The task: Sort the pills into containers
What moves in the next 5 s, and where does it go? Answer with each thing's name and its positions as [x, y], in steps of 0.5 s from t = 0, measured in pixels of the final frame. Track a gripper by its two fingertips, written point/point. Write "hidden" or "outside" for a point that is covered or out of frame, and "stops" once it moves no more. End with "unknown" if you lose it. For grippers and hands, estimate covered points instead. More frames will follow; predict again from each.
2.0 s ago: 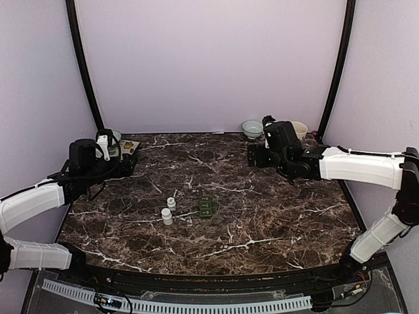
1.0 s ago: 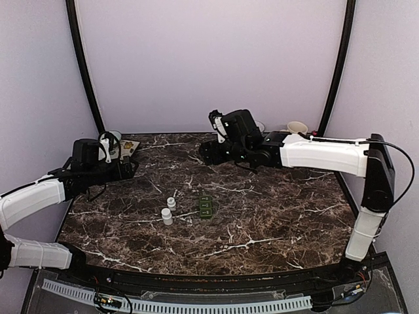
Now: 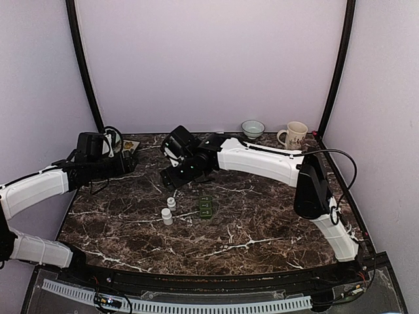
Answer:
green pill organizer: [206, 207] [206, 207] [206, 207] [206, 207] [206, 207] [206, 207] [206, 207] [206, 207] [207, 206] [206, 200] [205, 188]
robot's left gripper: [121, 165]/[138, 160] [121, 172]/[136, 167] [122, 176]/[136, 171] [123, 177]/[138, 171] [136, 176]/[151, 171] [143, 171]/[158, 168] [144, 170]/[159, 167] [145, 170]/[160, 167] [146, 170]/[161, 168] stops
robot's right gripper: [165, 185]/[184, 175] [165, 194]/[181, 185] [165, 201]/[178, 193] [169, 197]/[184, 189] [184, 182]/[203, 174] [196, 199]/[216, 191] [197, 208]/[215, 201] [197, 210]/[213, 205] [199, 212]/[215, 207] [202, 212]/[215, 208] [203, 210]/[213, 208]

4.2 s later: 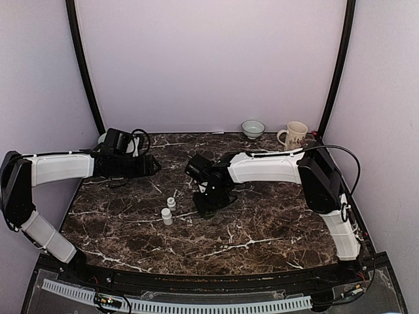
green pill organizer: [207, 206] [205, 194] [204, 183] [202, 171] [199, 162] [194, 160] [193, 160] [194, 158] [193, 159] [193, 160] [191, 171]
robot's left gripper: [146, 170]/[161, 168] [147, 171]/[162, 168] [154, 172]/[168, 169] [169, 166]/[179, 161] [183, 159]/[184, 152] [188, 158]/[186, 151] [189, 154]/[187, 150] stops
robot's right gripper: [200, 212]/[214, 208] [203, 211]/[214, 207] [204, 210]/[213, 207] [201, 180]/[211, 178] [196, 166]/[205, 165] [193, 163]/[201, 163] [192, 161]/[199, 162] [193, 161]/[200, 162] [191, 163]/[198, 165] stops

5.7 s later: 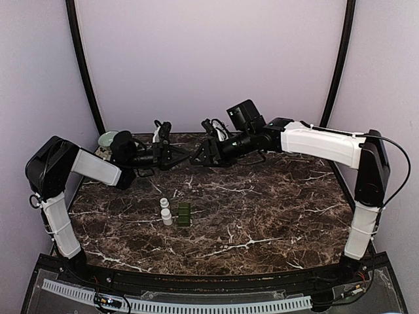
green pill organizer: [184, 215] [184, 215] [184, 215] [185, 214] [187, 213] [193, 200] [198, 182] [197, 190] [195, 209] stops
robot's left gripper: [189, 155]/[189, 154] [179, 160]/[181, 159] [156, 165]/[161, 163] [149, 170]/[154, 169] [148, 171]/[153, 170] [148, 169]/[156, 168] [162, 162]/[175, 158] [176, 153]/[185, 147] [158, 160]/[176, 153] [144, 165]/[164, 158] [142, 170]/[163, 164]
robot's right gripper: [192, 162]/[204, 164] [190, 188]/[205, 184] [179, 203]/[195, 198] [178, 214]/[193, 209] [182, 214]/[192, 211] [192, 213]/[202, 212] [199, 168]/[204, 173] [206, 154]/[207, 160] [194, 168]/[204, 171] [193, 207]/[207, 204] [188, 211]/[202, 207]

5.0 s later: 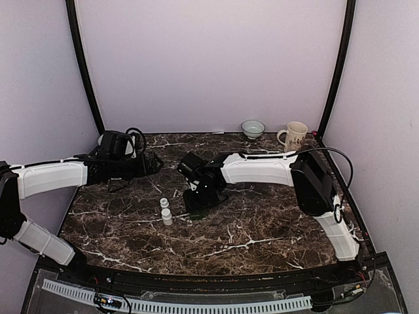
green pill organizer: [195, 209] [196, 208] [201, 196] [207, 180] [210, 153] [213, 145] stops
robot's left gripper: [142, 169]/[163, 163] [142, 172]/[162, 166] [143, 170]/[163, 164] [162, 163]/[177, 158] [183, 151]/[190, 145] [192, 140]/[195, 131] [202, 136]/[205, 128] [209, 140]/[213, 132] [209, 143]/[214, 136] stops
robot's right gripper: [188, 210]/[202, 207] [191, 210]/[200, 207] [200, 209]/[209, 209] [201, 177]/[204, 183] [210, 146]/[208, 155] [214, 139]/[210, 148] [214, 138]/[210, 148] [214, 139]/[210, 149] stops

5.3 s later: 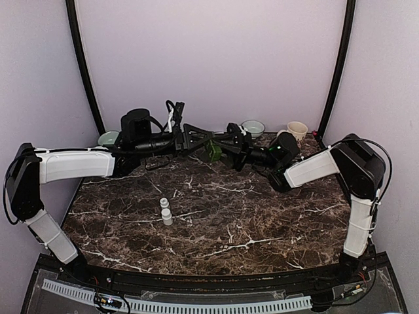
robot's right gripper: [213, 141]/[210, 150] [216, 138]/[212, 147] [217, 137]/[213, 146] [217, 137]/[213, 146] [215, 139]/[211, 148] [214, 135]/[211, 143] [211, 139]/[210, 147] [209, 145]/[209, 152] [209, 147]/[210, 154] stops

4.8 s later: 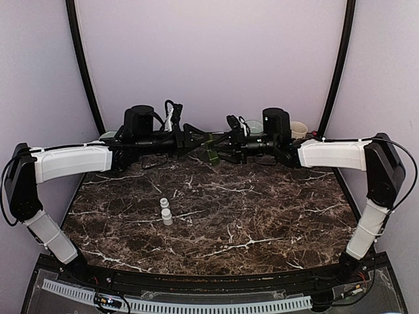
robot's left gripper: [200, 144]/[209, 137] [203, 140]/[209, 135] [204, 142]/[210, 137] [205, 143]/[211, 138] [206, 141]/[210, 137] [206, 138]/[209, 135] [203, 146]/[210, 137] [207, 142]/[214, 134] [209, 141]/[213, 135] [209, 144]/[213, 138] [208, 145]/[212, 138]

